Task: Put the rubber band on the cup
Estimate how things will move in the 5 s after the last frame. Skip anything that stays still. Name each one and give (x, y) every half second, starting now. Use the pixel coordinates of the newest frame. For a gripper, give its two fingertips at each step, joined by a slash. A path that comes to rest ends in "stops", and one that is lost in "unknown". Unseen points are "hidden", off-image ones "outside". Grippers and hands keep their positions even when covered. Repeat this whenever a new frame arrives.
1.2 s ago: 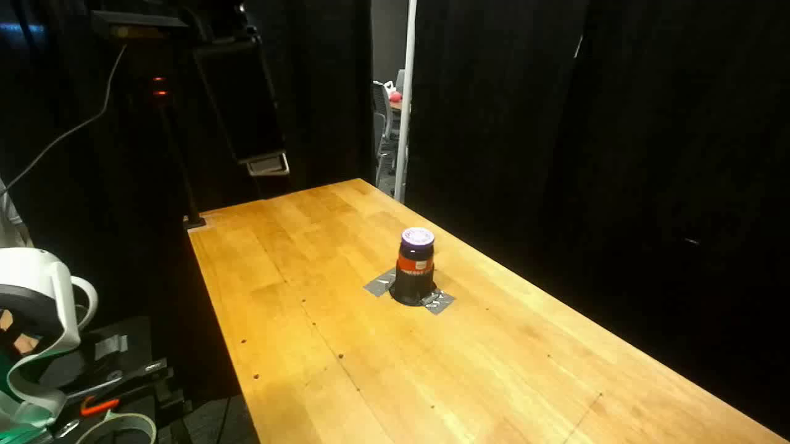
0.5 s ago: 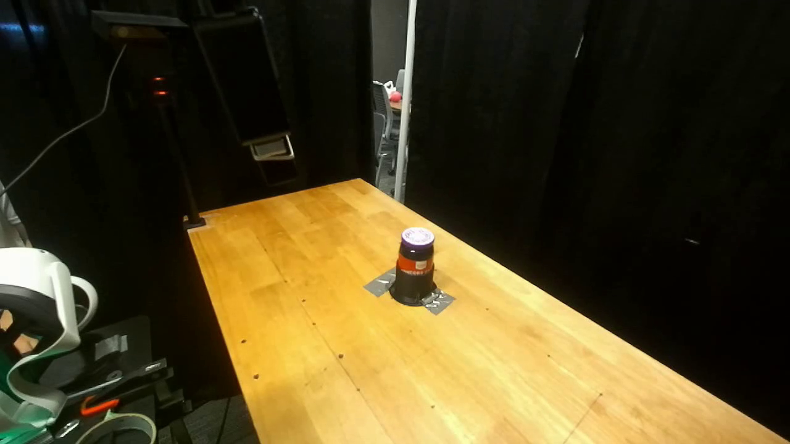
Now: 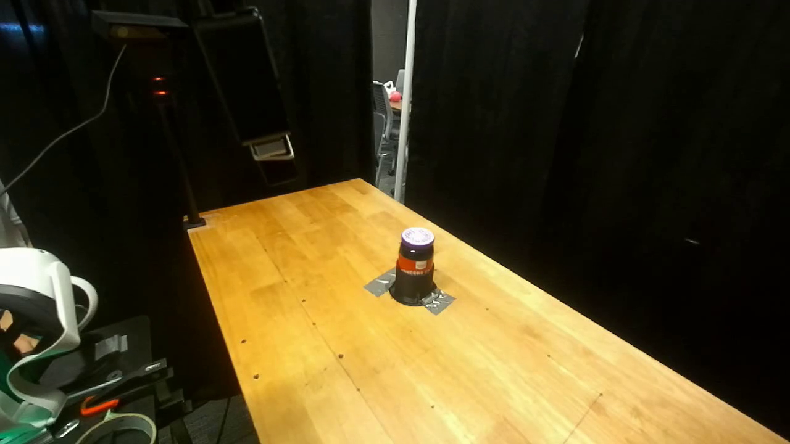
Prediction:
gripper: (286, 182)/(272, 130) (285, 182)/(271, 131) (298, 152)/(283, 134) (367, 136)/(345, 130) (422, 162)/(396, 151) (434, 201)/(407, 186) (433, 224)/(407, 207) (440, 244)/(414, 225) (441, 256)/(416, 236) (434, 256)/(414, 241) (434, 257)/(414, 241)

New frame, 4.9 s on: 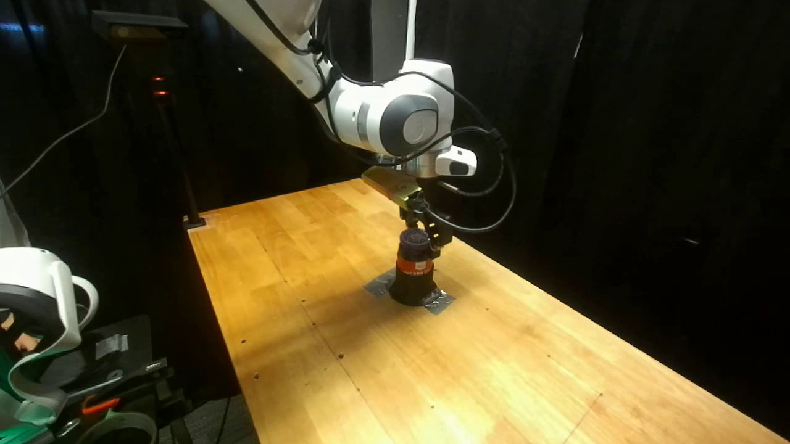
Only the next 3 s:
gripper: (434, 256)/(414, 241) (433, 265)/(408, 244) (429, 267)/(404, 246) (418, 273)/(395, 250) (408, 284)/(390, 263) (404, 272)/(399, 266) (390, 239)/(390, 239)

